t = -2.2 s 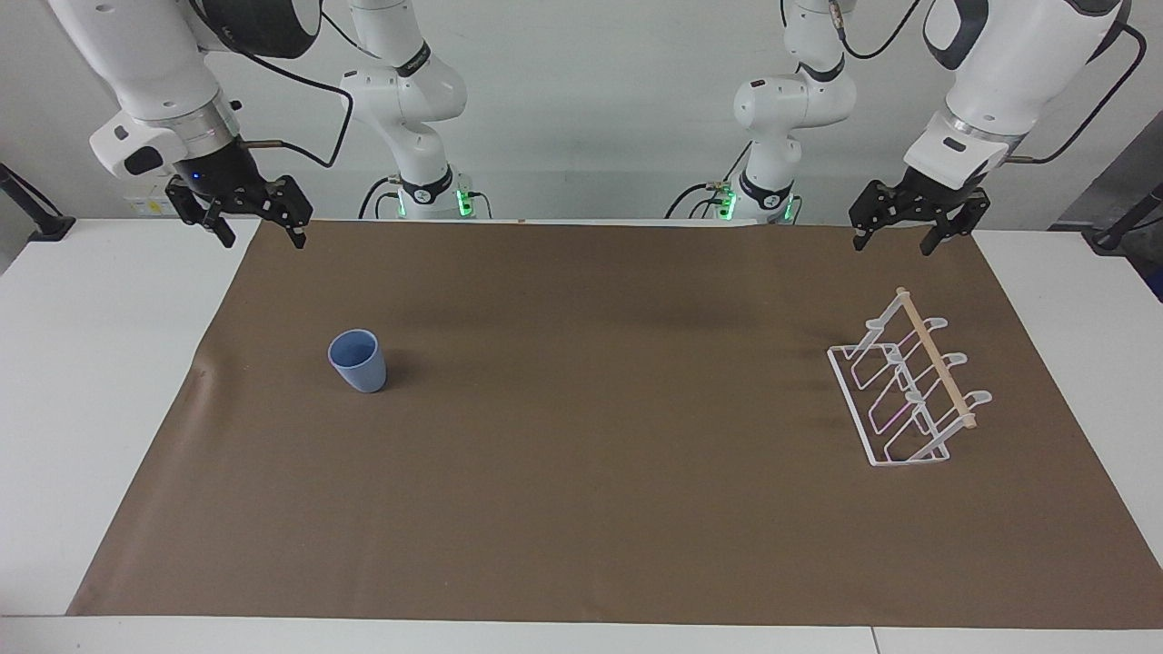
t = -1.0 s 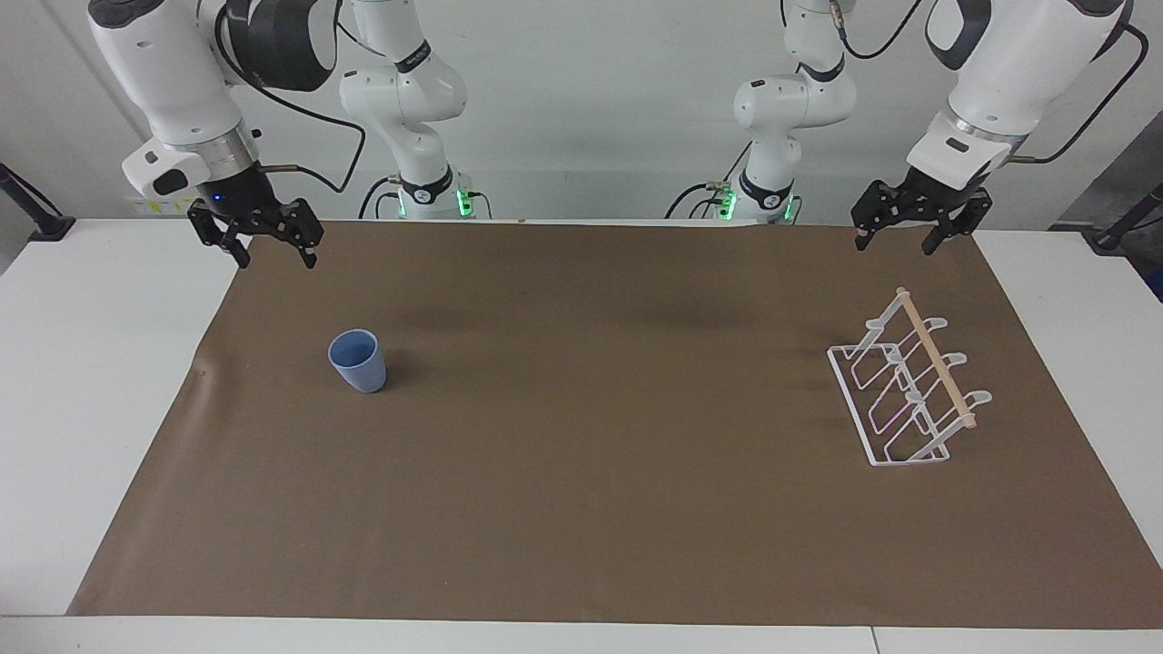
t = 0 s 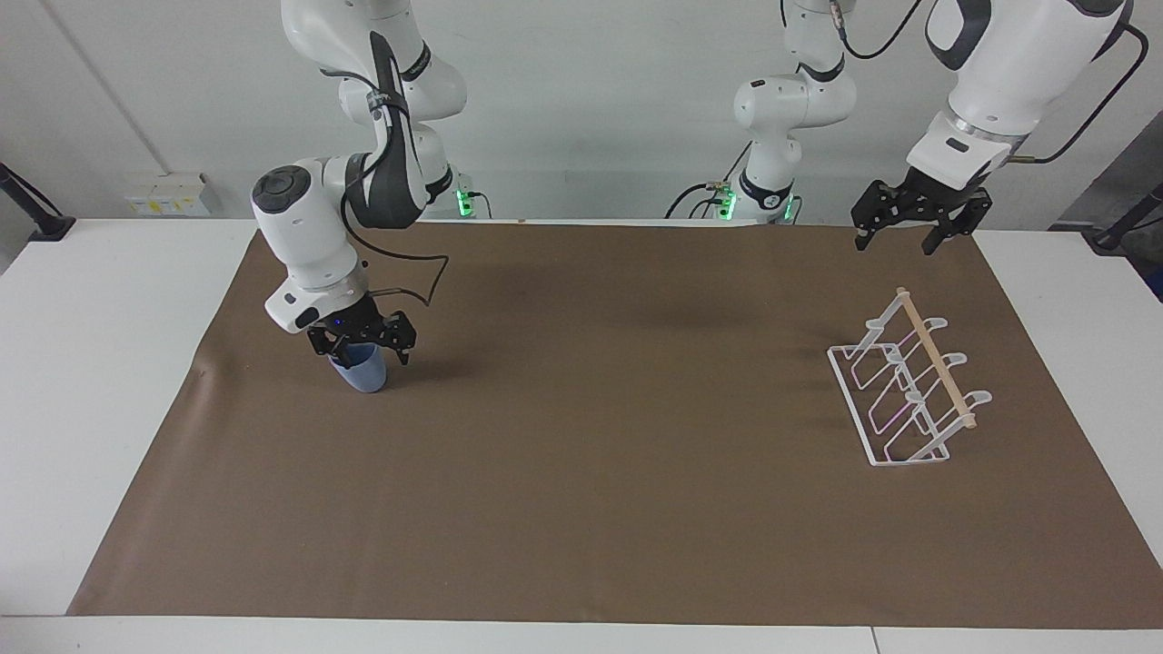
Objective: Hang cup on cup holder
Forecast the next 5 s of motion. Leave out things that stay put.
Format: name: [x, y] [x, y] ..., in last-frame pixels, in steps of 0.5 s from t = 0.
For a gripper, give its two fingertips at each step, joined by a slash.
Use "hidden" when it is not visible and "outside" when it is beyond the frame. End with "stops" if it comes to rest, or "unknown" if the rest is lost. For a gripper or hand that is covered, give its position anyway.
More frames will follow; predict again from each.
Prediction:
blue plastic cup: [358, 360] [358, 361] [359, 364] [365, 367] [372, 371] [420, 375] [493, 361] [589, 322] [656, 283] [667, 260] [669, 258]
robot's left gripper: [865, 245]/[927, 248] [865, 245]/[927, 248] [865, 245]/[927, 248] [865, 245]/[927, 248] [865, 245]/[928, 247] [866, 247]/[926, 244] [835, 255]/[866, 229] [795, 262]/[793, 225] [754, 273]/[752, 237] [727, 282]/[725, 248] [706, 279]/[707, 246]
robot's right gripper: [351, 365]/[404, 361] [362, 361]/[412, 357] [374, 361]/[405, 359] [386, 361]/[390, 360] [392, 362]/[395, 362] [428, 362]/[431, 361] [500, 342]/[502, 339] [588, 303]/[589, 301] [655, 261]/[656, 259] [665, 235]/[666, 232] [665, 233]/[666, 230]

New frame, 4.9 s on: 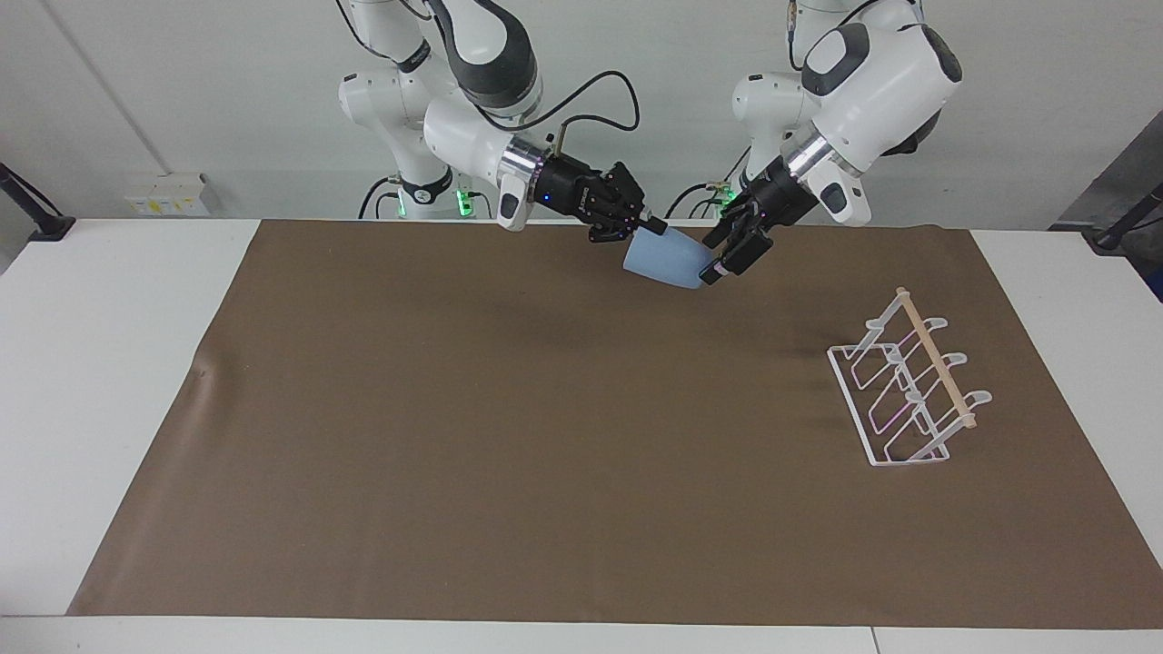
blue plastic cup: [669, 258] [669, 258] [669, 258] [664, 258] [663, 258] [669, 258] [702, 273] [791, 295] [890, 322] [929, 352] [941, 381]
robot's left gripper: [707, 279]/[708, 246] [692, 286]/[694, 254] [691, 288]/[693, 256] [686, 286]/[688, 263] [686, 287]/[688, 263] [689, 288]/[691, 264] [726, 301]/[728, 276] [815, 316]/[822, 291] [917, 341]/[930, 314] [973, 370]/[992, 343] [967, 401]/[989, 373]
robot's right gripper: [665, 233]/[666, 230] [665, 233]/[666, 230] [665, 233]/[666, 230] [662, 236]/[663, 233] [661, 237]/[663, 232] [649, 250]/[665, 217] [640, 254]/[664, 209] [602, 278]/[643, 229] [559, 305]/[606, 258] [507, 302]/[550, 255] [434, 269]/[487, 235]

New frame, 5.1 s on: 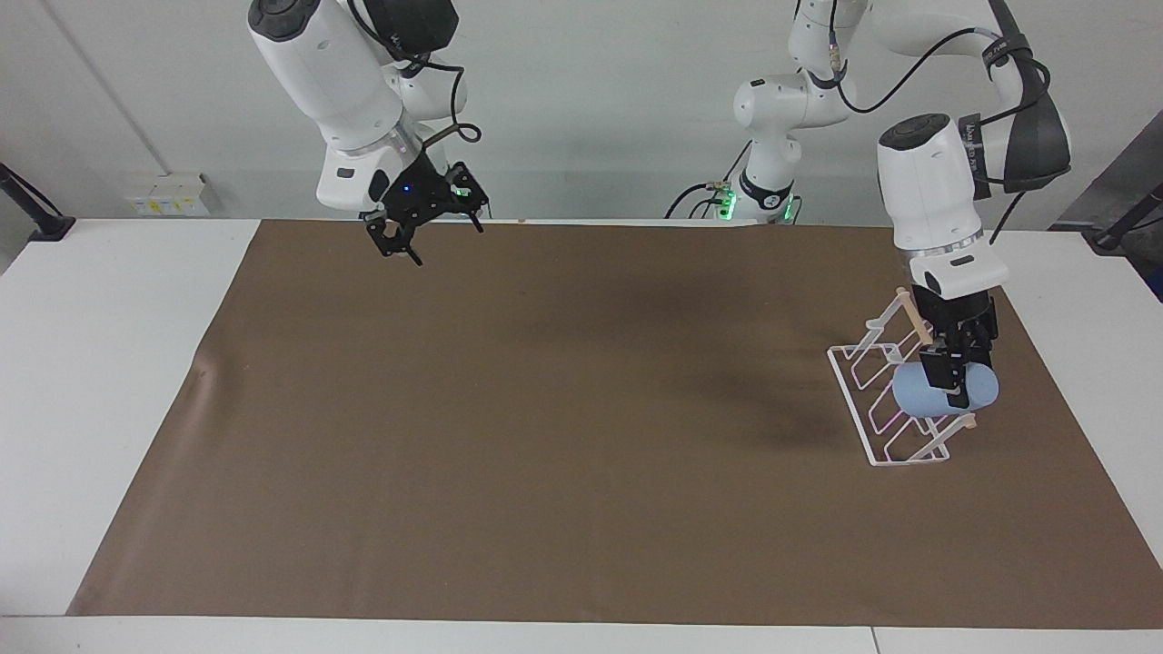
blue plastic cup: [943, 387] [935, 389] [910, 405] [893, 418] stops
robot's left gripper: [966, 403]/[988, 375] [955, 404]/[978, 378] [951, 405]/[975, 379] [943, 404]/[977, 369] [928, 403]/[965, 371] [906, 397]/[948, 369] [902, 343]/[956, 324] [887, 276]/[948, 270] [887, 261]/[952, 260] [884, 261]/[948, 260] [880, 246]/[945, 248]
robot's right gripper: [423, 261]/[478, 230] [336, 257]/[400, 242] [271, 262]/[337, 255] [242, 268]/[307, 265] stops

